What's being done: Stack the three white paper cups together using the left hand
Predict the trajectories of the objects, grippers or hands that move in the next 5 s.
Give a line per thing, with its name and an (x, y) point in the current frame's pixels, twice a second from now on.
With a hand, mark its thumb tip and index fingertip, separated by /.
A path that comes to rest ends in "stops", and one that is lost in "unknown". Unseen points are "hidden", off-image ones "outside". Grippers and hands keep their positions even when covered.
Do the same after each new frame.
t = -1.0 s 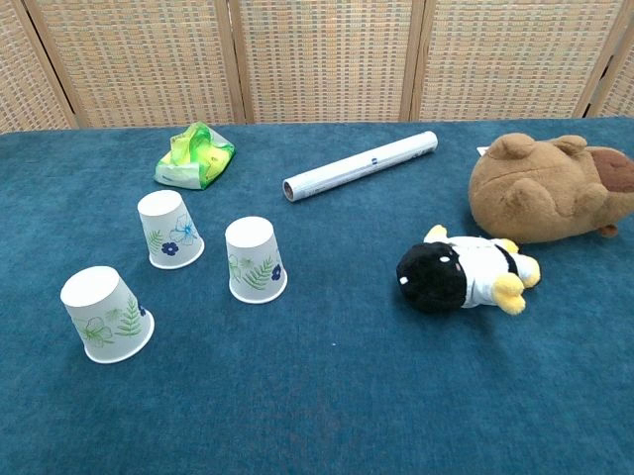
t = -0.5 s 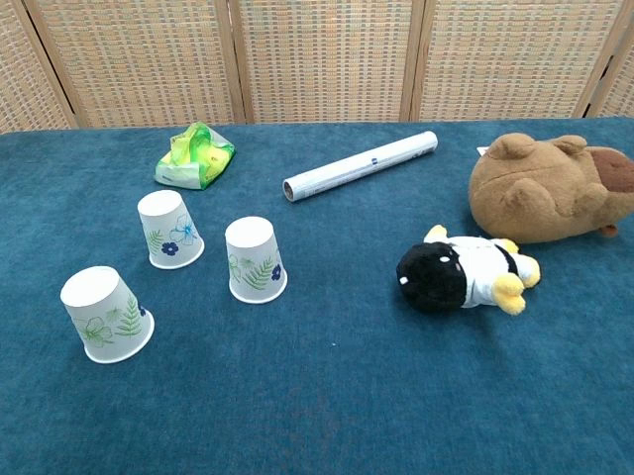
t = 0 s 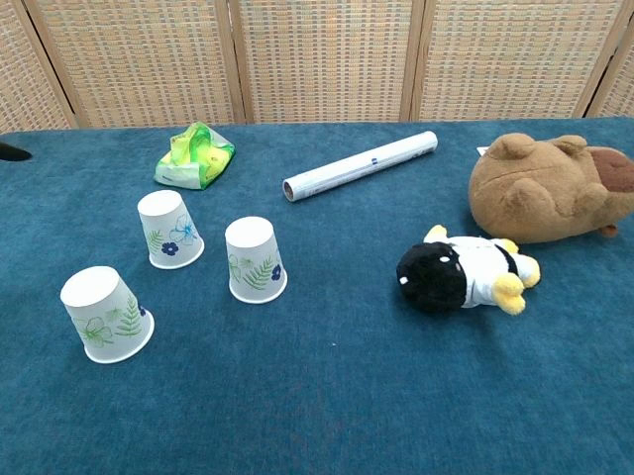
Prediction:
white paper cup with green flower print: (107, 315) (107, 315) (108, 309) (124, 246) (166, 172) (212, 189) (239, 212) (254, 251) stops
white paper cup with blue flower print: (170, 230) (170, 230) (170, 230) (170, 230) (170, 230) (170, 230) (170, 230) (170, 230) (170, 230) (171, 222) (172, 204)
silver and black robot hand: (0, 255)/(31, 155) (50, 325)/(109, 242) (73, 318)/(122, 260) (93, 247)/(132, 196) (135, 172)/(170, 118) (187, 187)/(218, 138) (210, 199)/(242, 143) (185, 193)/(230, 102) (136, 206)/(175, 126) (145, 220)/(177, 153) (155, 203)/(178, 157)

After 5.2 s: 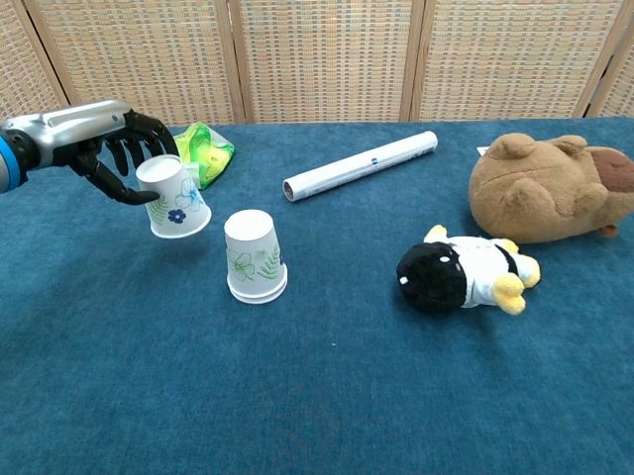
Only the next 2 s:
white paper cup with blue flower print: (172, 197) (187, 150) (220, 185) (233, 197) (254, 248)
silver and black robot hand: (158, 196)/(178, 158) (166, 147)/(194, 100) (201, 183)/(228, 137) (213, 197)/(244, 151) (184, 140)/(223, 30)

